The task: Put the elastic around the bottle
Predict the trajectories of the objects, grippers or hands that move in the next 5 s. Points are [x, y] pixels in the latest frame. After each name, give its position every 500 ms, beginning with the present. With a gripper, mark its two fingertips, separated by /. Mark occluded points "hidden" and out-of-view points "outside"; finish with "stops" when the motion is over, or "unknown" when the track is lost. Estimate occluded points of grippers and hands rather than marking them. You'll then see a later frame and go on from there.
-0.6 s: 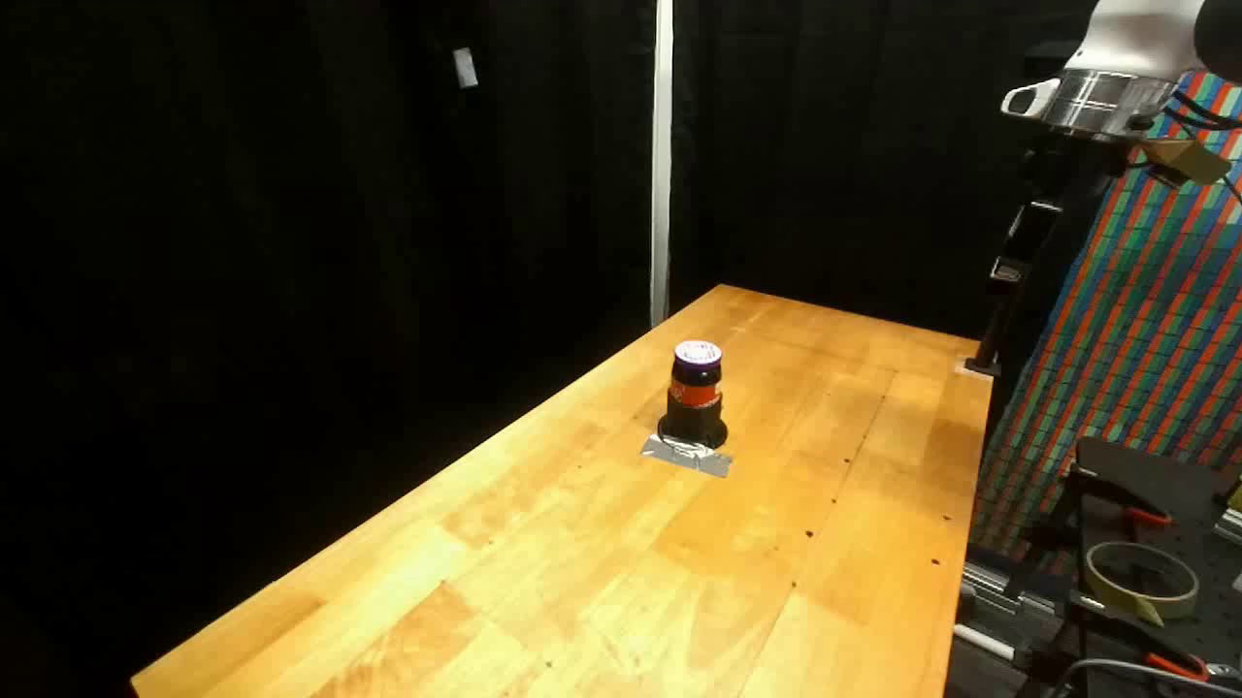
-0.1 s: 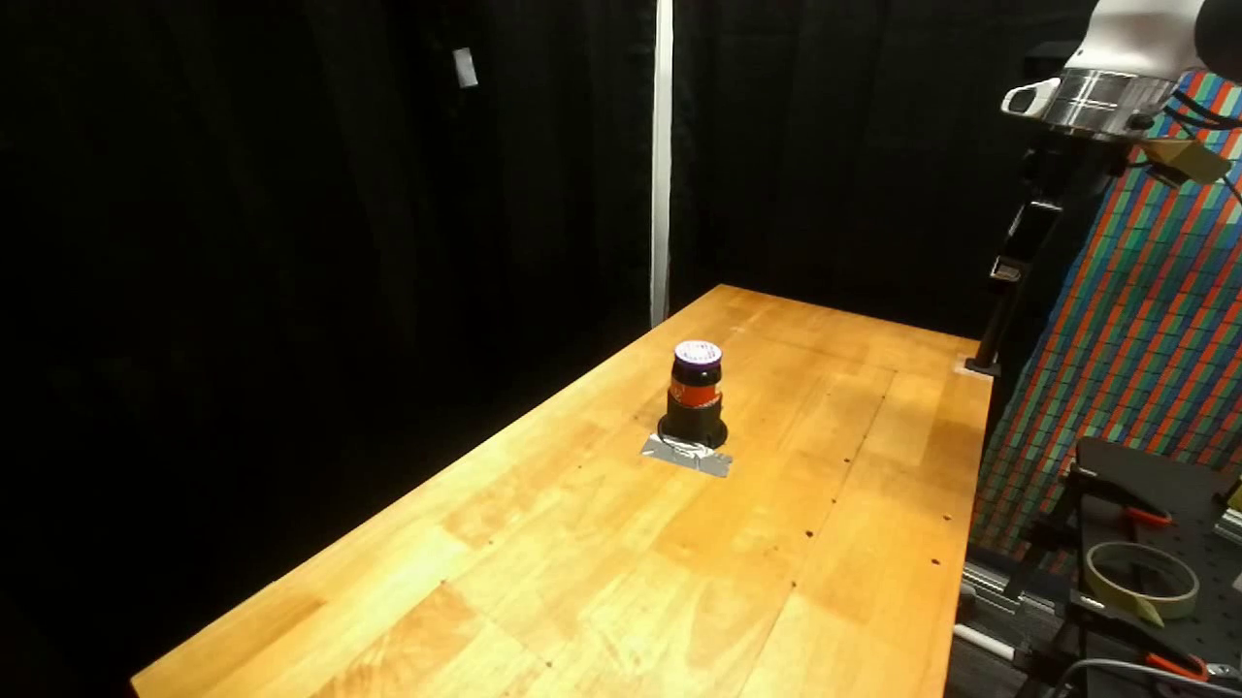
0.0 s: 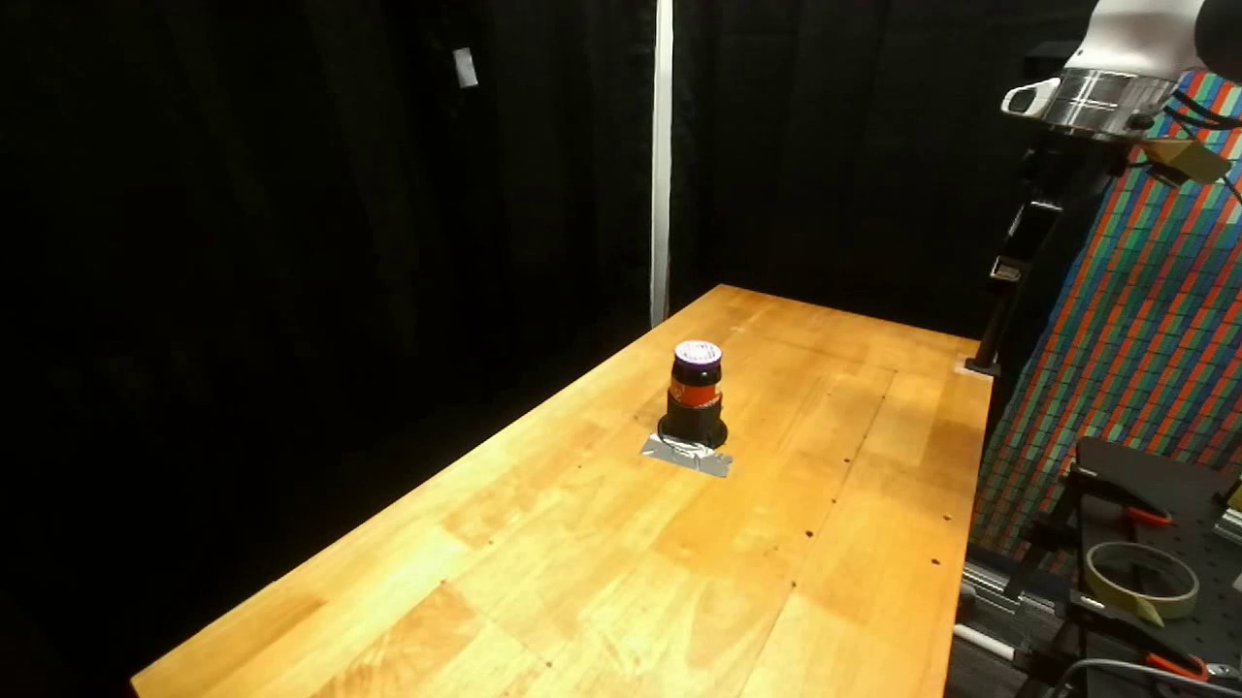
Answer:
thin elastic band: [1003, 269] [912, 286] [821, 302] [722, 312] [693, 326] [683, 340] [688, 355] [698, 360] [699, 358] [702, 363] [708, 370]
gripper: [998, 275]/[992, 295] [956, 281]/[948, 307] [825, 291]/[806, 326] [727, 306]/[699, 334] [709, 323]/[677, 347] [696, 341]/[661, 361] [704, 357]/[669, 379] [721, 361]/[685, 386] [721, 356]/[684, 380] [726, 356]/[689, 380] [746, 372]/[710, 398]

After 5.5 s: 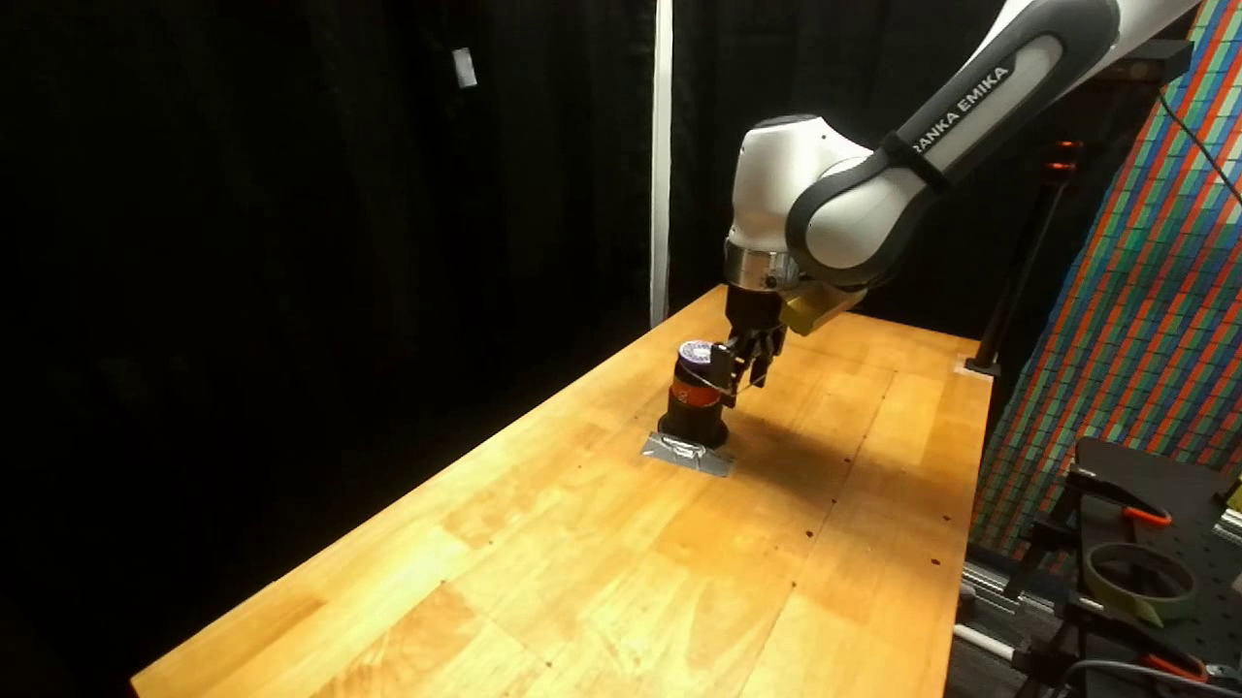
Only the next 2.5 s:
gripper: [756, 383]/[728, 404] [746, 388]/[738, 392] [752, 378]/[749, 379] [753, 386]/[750, 387] [753, 371]/[747, 373] [731, 353]/[722, 356]

